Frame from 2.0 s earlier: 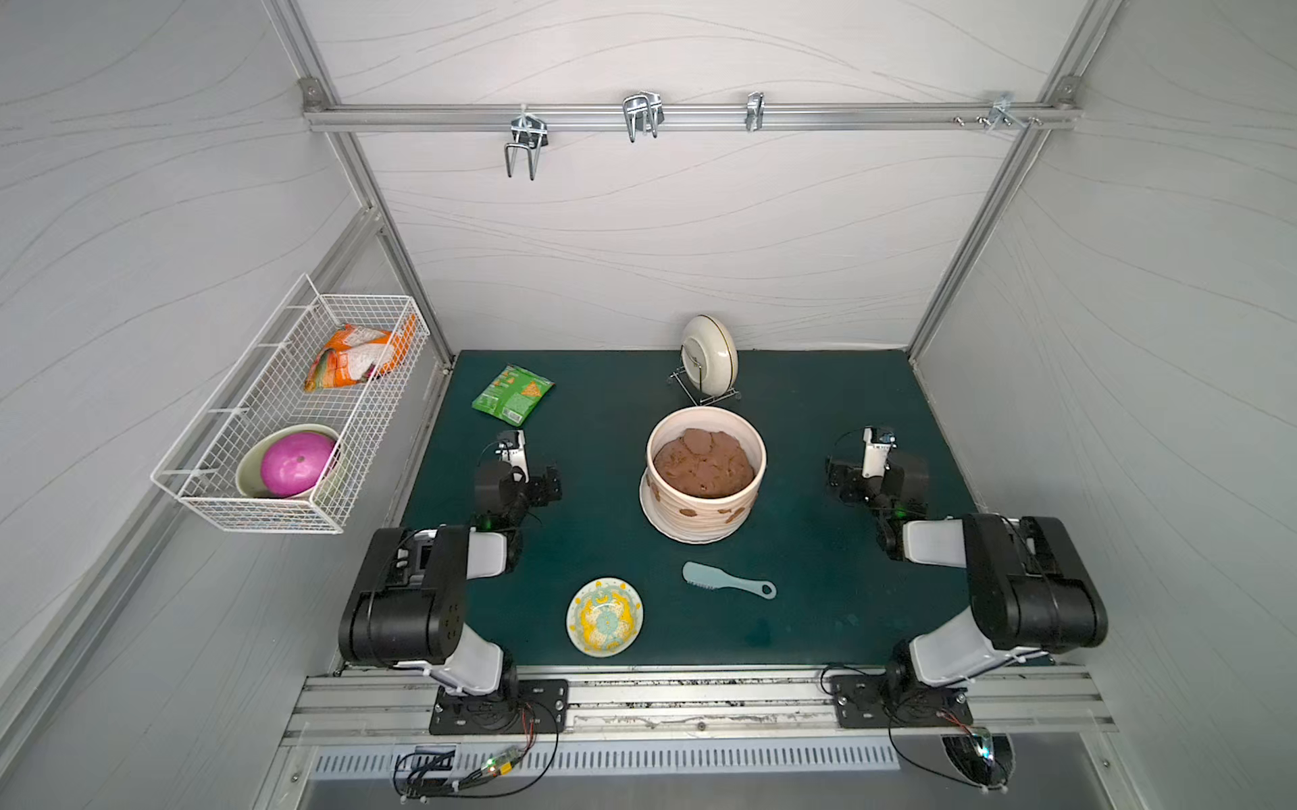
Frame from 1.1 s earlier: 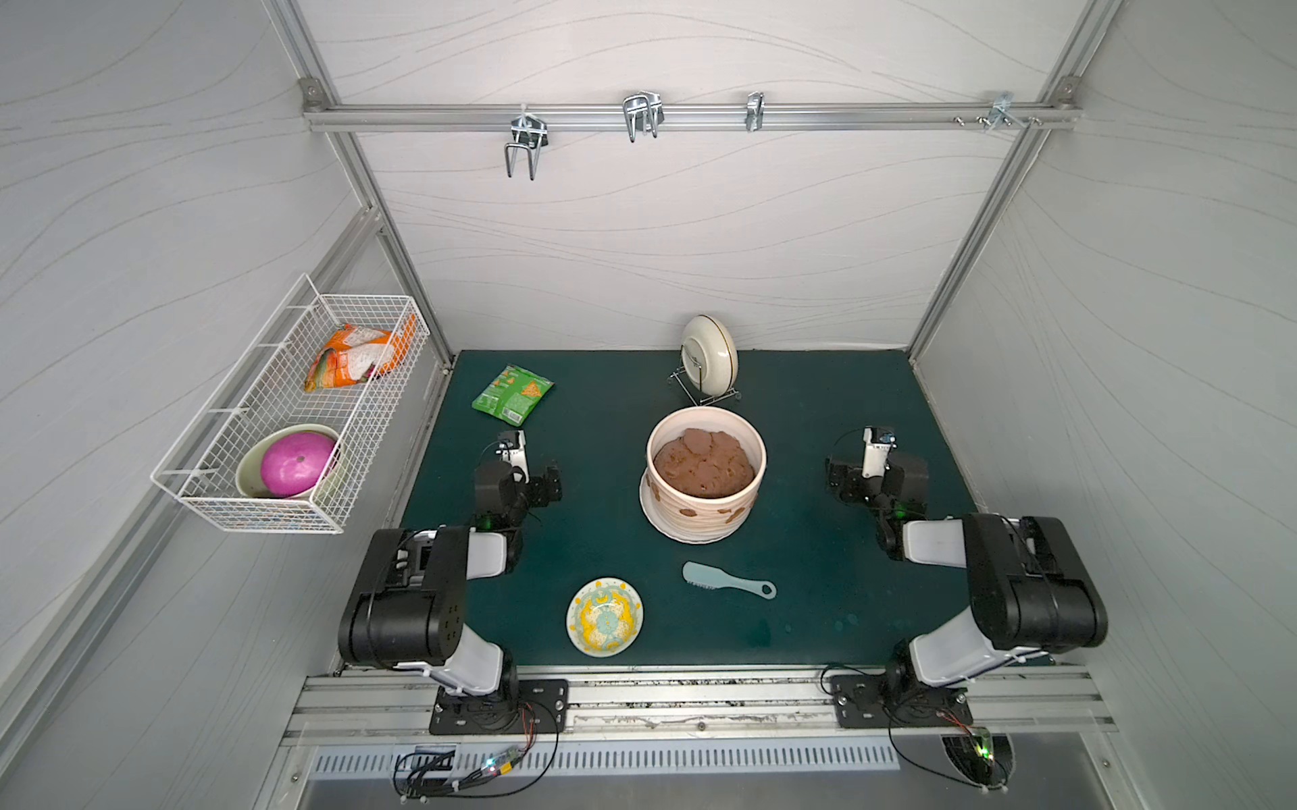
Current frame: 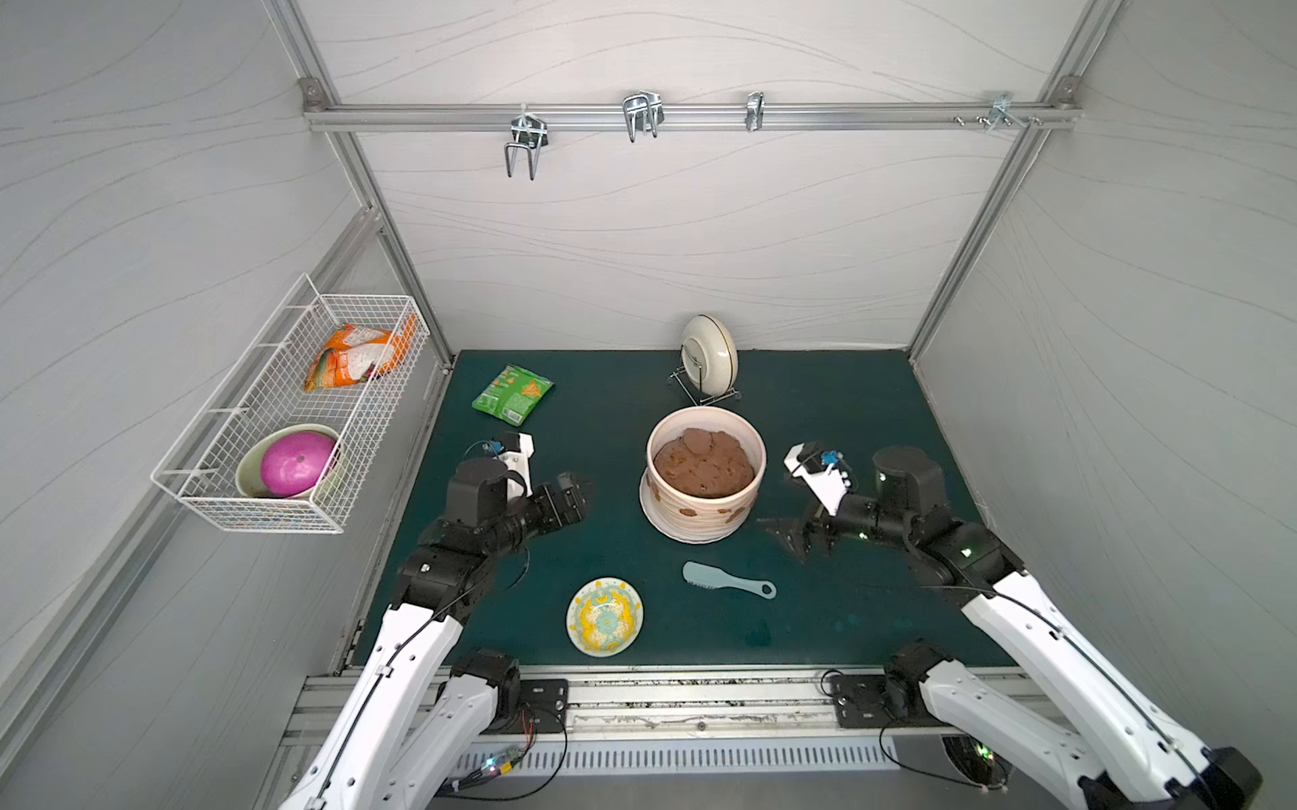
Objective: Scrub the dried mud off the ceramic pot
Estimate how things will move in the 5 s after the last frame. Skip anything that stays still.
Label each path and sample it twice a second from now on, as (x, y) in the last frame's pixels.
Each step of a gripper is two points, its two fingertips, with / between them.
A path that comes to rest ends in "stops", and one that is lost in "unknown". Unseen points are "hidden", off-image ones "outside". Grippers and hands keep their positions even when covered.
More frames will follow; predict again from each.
light blue scrub brush: (726, 581) (726, 581) (726, 581) (726, 581) (724, 582) (718, 585) (709, 577) (701, 550) (695, 539) (693, 537) (674, 508)
left gripper: (586, 508)/(575, 478) (622, 543)/(614, 510) (636, 547)/(628, 514) (634, 545)/(626, 514) (633, 545)/(625, 514) (635, 544)/(627, 514) (640, 539)/(629, 510) (650, 538)/(641, 510) (658, 537)/(650, 512) (659, 535)/(652, 512) (647, 513)/(650, 492)
right gripper: (794, 557)/(758, 522) (756, 616)/(732, 593) (744, 622)/(738, 591) (737, 615)/(742, 586) (733, 605)/(741, 580) (730, 599)/(738, 583) (724, 589)/(731, 575) (715, 563)/(721, 548) (710, 551)/(716, 537) (704, 554)/(710, 535) (710, 529)/(703, 508)

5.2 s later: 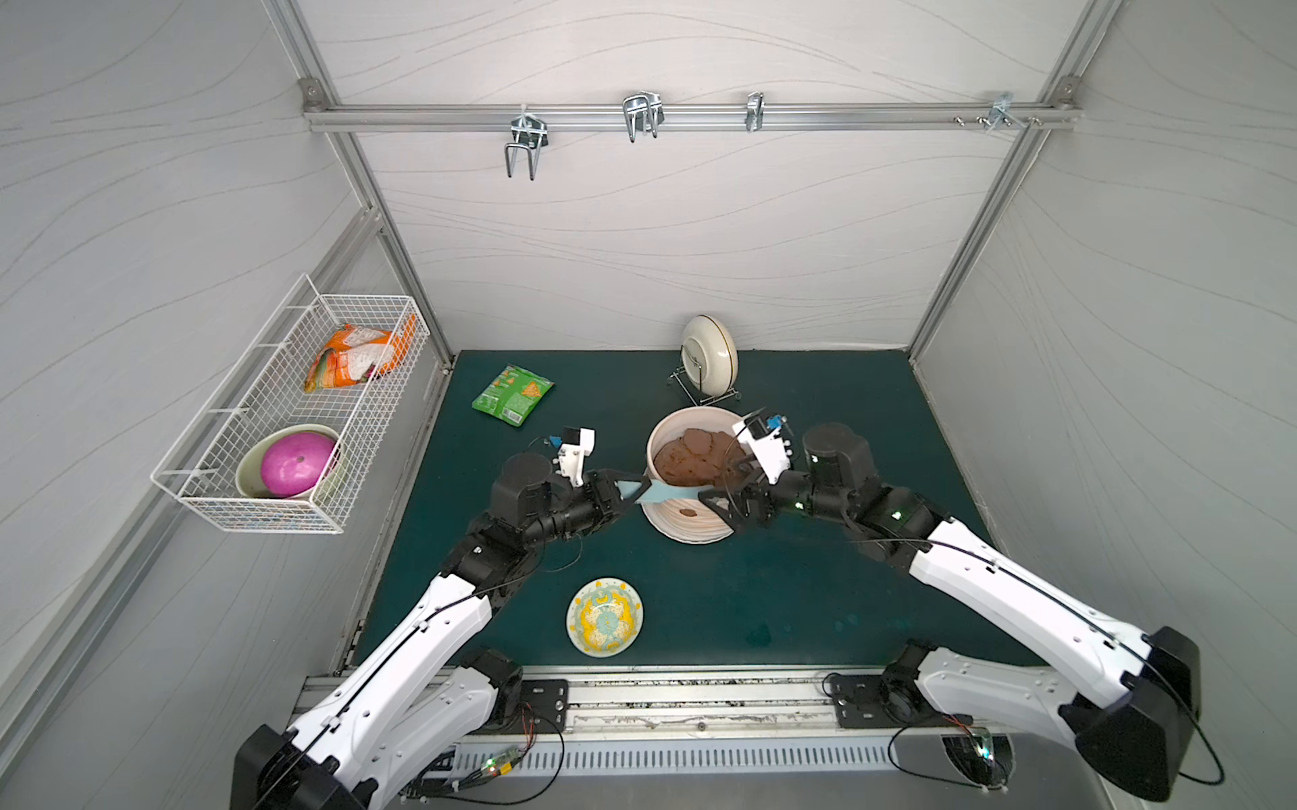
light blue scrub brush: (665, 494) (668, 481) (669, 478) (686, 474) (699, 477) (704, 491) (709, 505) (709, 518) (704, 531) (701, 545) (713, 536)
left gripper: (640, 502)/(648, 482) (641, 490)/(655, 469) (642, 488)/(657, 466) (653, 478)/(660, 457) (658, 474)/(664, 454) (656, 479)/(667, 462) (653, 484)/(670, 469) (651, 484)/(670, 470) (648, 482)/(668, 468) (646, 480)/(667, 466) (640, 470)/(660, 461)
right gripper: (713, 516)/(699, 494) (707, 496)/(701, 476) (695, 488)/(693, 468) (712, 483)/(708, 464) (721, 486)/(718, 468) (720, 500)/(720, 484) (720, 515)/(723, 500) (717, 530)/(722, 516) (714, 545)/(721, 531) (712, 560)/(721, 546) (720, 547)/(728, 533)

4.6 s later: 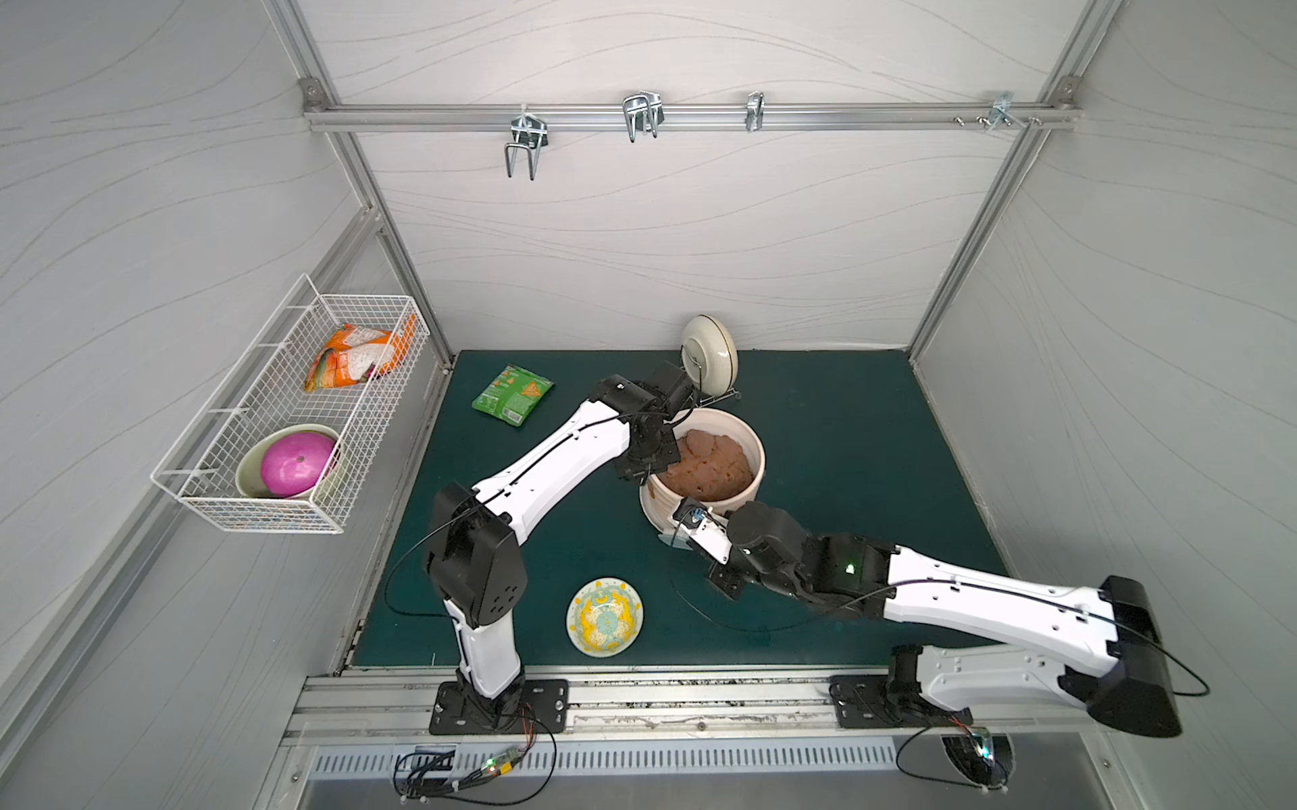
light blue scrub brush: (701, 549) (715, 533) (723, 539) (716, 530) (716, 532) (718, 540) (713, 534) (732, 542) stops
right gripper: (713, 563)/(722, 549) (722, 543)/(730, 529) (732, 551)/(738, 537) (722, 541)/(729, 527) (722, 543)/(730, 528) (726, 552)/(734, 538) (721, 545)/(728, 531) (738, 552)/(744, 538) (735, 544)/(741, 529) stops

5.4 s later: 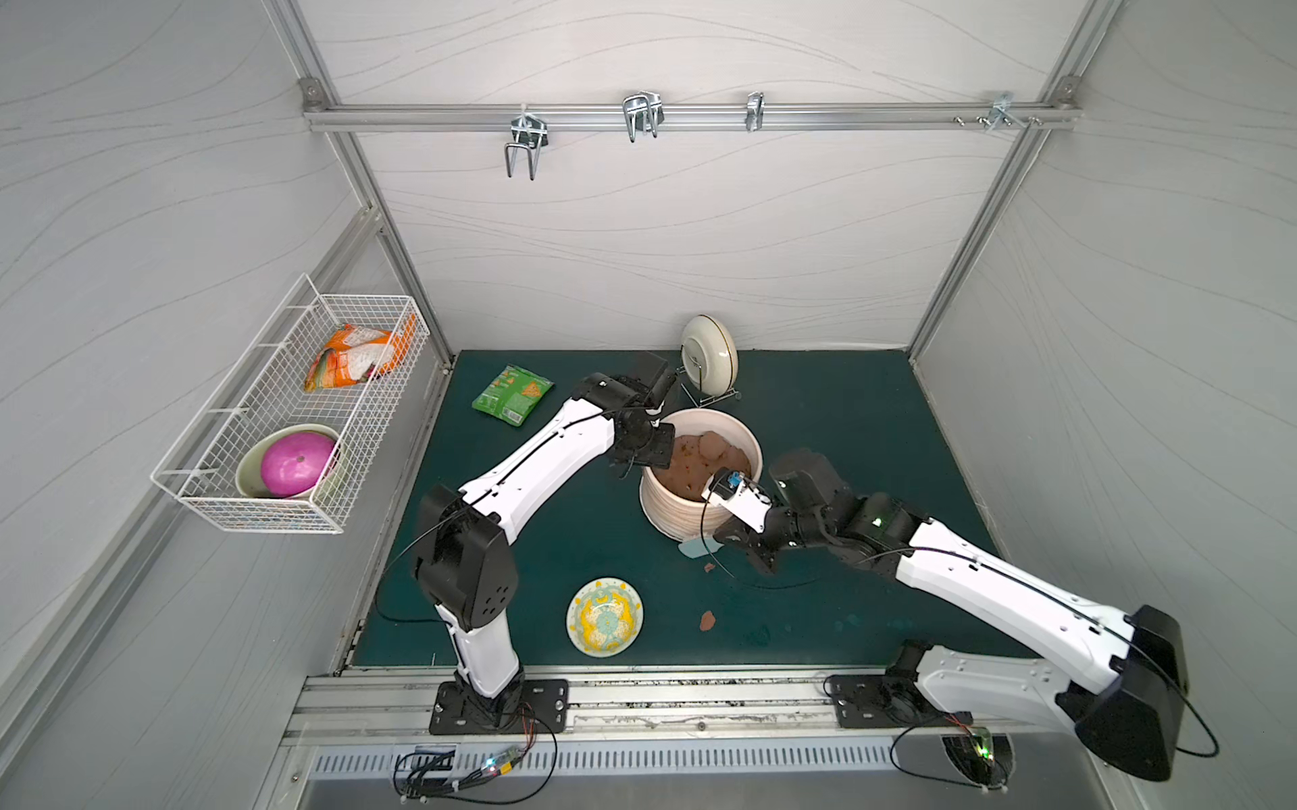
light blue scrub brush: (722, 541) (723, 536) (724, 533) (721, 533) (719, 535) (721, 541) (732, 551) (730, 541) (729, 532) (732, 526) (746, 531)
left gripper: (640, 470)/(663, 464) (648, 486)/(670, 475) (658, 507)/(678, 492) (656, 502)/(676, 488) (654, 492)/(675, 479) (652, 485)/(674, 473) (651, 484)/(673, 472) (650, 480)/(673, 470) stops
right gripper: (727, 543)/(726, 529) (729, 540)/(728, 526) (731, 537)/(731, 522) (729, 539)/(730, 524) (727, 544)/(731, 530) (729, 550)/(734, 535) (738, 557)/(740, 543) (738, 546)/(738, 532) (738, 535)/(737, 521) (741, 528)/(739, 514) (752, 535)/(750, 520)

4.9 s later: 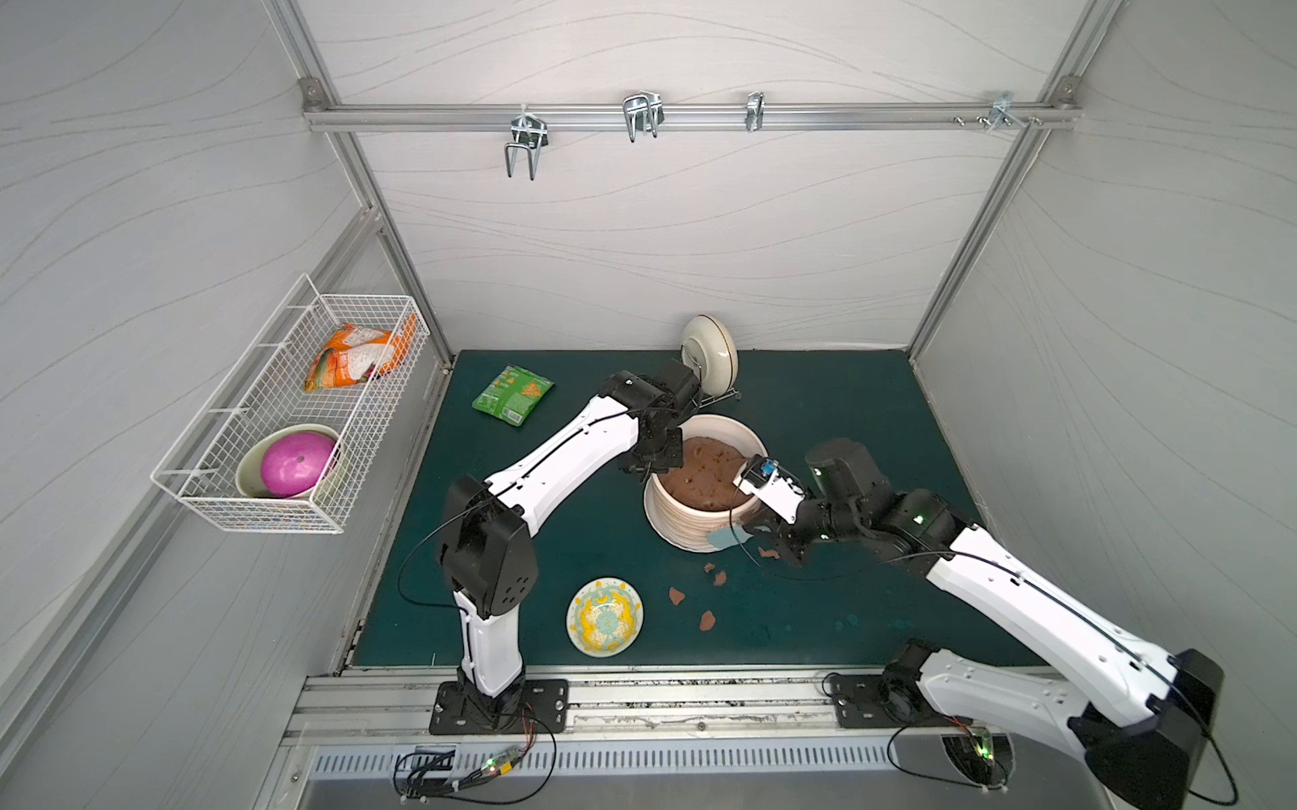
light blue scrub brush: (750, 531) (730, 533) (719, 531) (721, 532) (730, 540) (729, 545) (725, 538) stops
left gripper: (646, 472)/(671, 466) (646, 472)/(671, 466) (646, 466)/(671, 460) (646, 469)/(671, 463) (650, 490)/(674, 481) (664, 513)/(685, 499) (662, 507)/(684, 493) (661, 501)/(683, 487) stops
right gripper: (756, 535)/(754, 520) (738, 535)/(736, 520) (727, 535)/(726, 520) (730, 536)/(728, 522) (740, 543)/(738, 529) (739, 549)/(737, 535) (734, 542)/(733, 528) stops

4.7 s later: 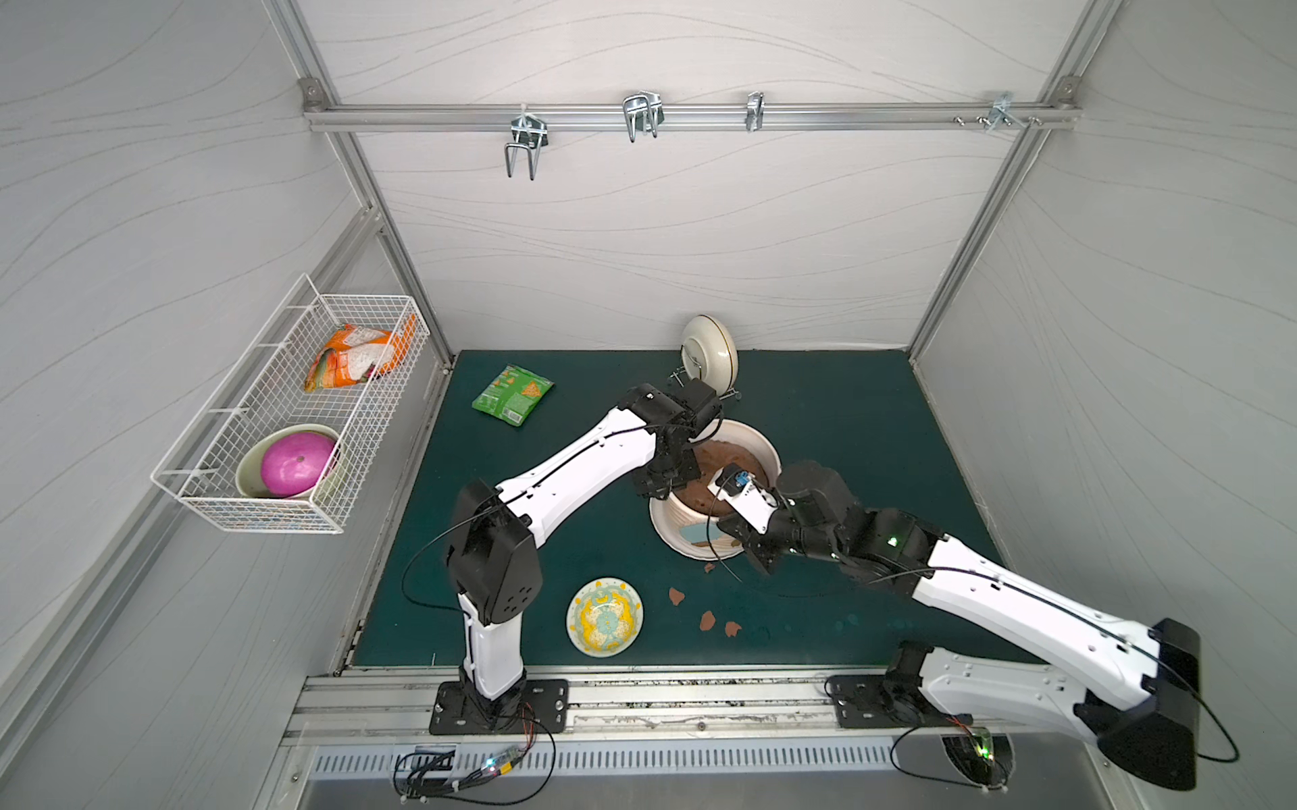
light blue scrub brush: (722, 533) (717, 538) (713, 545) (713, 555) (715, 561) (709, 557) (720, 560) stops
left gripper: (663, 496)/(685, 484) (662, 494)/(684, 483) (661, 492)/(683, 482) (661, 490)/(683, 480) (659, 489)/(683, 479) (659, 488)/(683, 478) (659, 487)/(683, 477) (657, 481)/(682, 473) (659, 475)/(682, 470) stops
right gripper: (727, 537)/(730, 522) (724, 546)/(728, 531) (721, 555)/(727, 541) (720, 567)/(727, 553) (725, 570)/(730, 556) (719, 570)/(726, 556) (727, 570)/(731, 556) (731, 566)/(734, 552) (730, 568)/(735, 554) (742, 577)/(748, 563) (728, 565)/(732, 551)

